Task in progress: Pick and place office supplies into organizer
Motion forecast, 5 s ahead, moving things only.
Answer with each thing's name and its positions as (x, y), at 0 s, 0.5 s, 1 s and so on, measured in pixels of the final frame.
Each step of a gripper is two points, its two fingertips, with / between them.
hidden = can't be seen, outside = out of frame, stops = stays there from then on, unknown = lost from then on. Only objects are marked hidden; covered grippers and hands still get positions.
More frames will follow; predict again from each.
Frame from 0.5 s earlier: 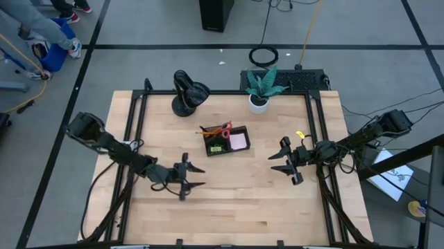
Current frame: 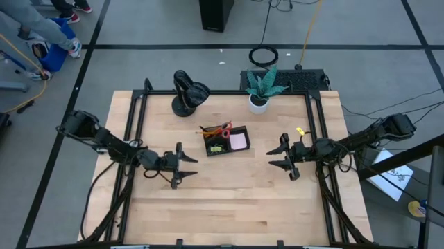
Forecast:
robot's left gripper: (199, 163)/(198, 173) (192, 151)/(192, 161) (188, 147)/(187, 157) (183, 145)/(183, 154) (179, 142)/(179, 152) (176, 141)/(176, 150) stops
robot's right gripper: (269, 162)/(267, 155) (270, 157)/(269, 149) (275, 154)/(273, 147) (279, 156)/(277, 149) stops

